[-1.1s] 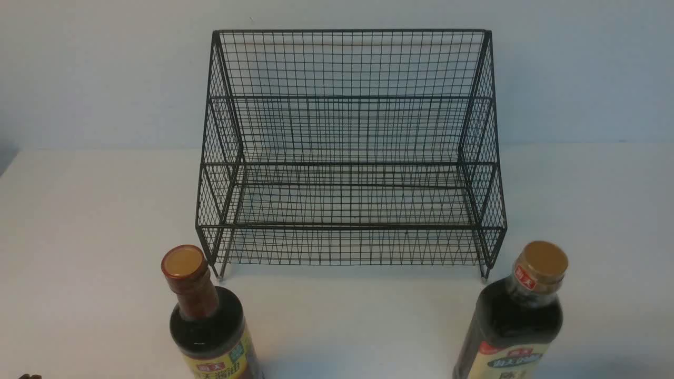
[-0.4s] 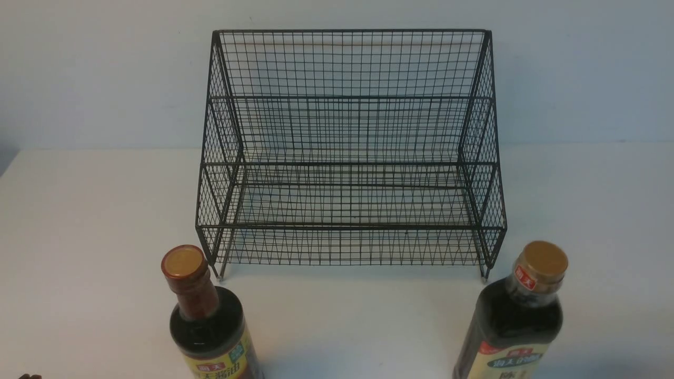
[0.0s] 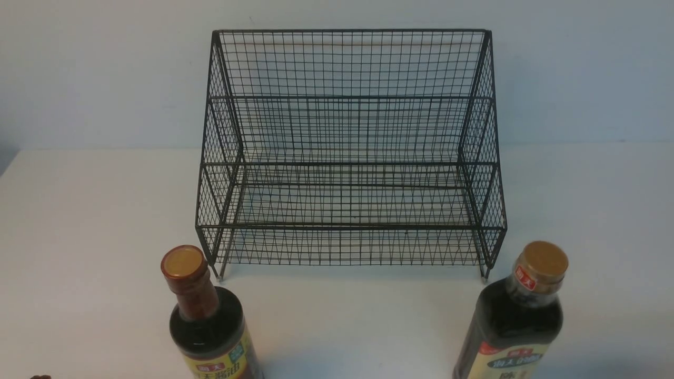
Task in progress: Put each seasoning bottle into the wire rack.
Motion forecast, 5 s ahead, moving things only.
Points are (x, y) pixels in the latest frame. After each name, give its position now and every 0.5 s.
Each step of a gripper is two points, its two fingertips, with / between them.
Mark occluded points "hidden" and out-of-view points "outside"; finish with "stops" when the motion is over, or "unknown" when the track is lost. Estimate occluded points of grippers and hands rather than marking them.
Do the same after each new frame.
soy sauce bottle with red neck: (211, 328) (211, 328) (211, 328) (211, 328) (210, 292) (206, 183) (216, 140) (232, 130) (237, 157) (245, 178) (248, 178)
robot's left gripper: outside outside (91, 343)/(93, 344) (153, 273)/(200, 306) (193, 255)/(222, 274) (200, 122)/(218, 143) (219, 36)/(237, 54) (234, 39)/(252, 52) (234, 66)/(251, 74) (238, 95)/(257, 103) (209, 29)/(245, 49)

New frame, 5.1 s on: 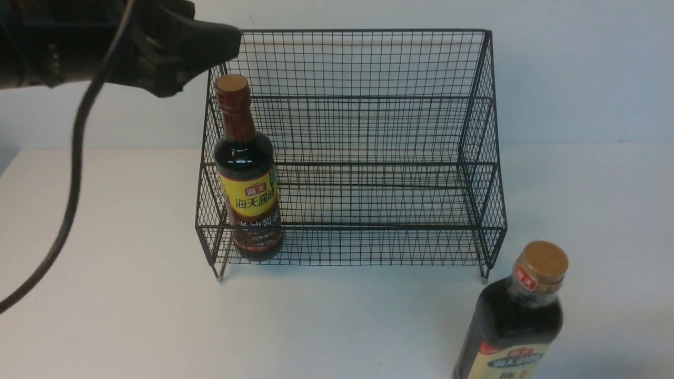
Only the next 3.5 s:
robot's left gripper: (191, 12)/(228, 35) (102, 211)/(104, 214) outside (79, 367)/(79, 367) (51, 358)/(51, 358) outside outside outside

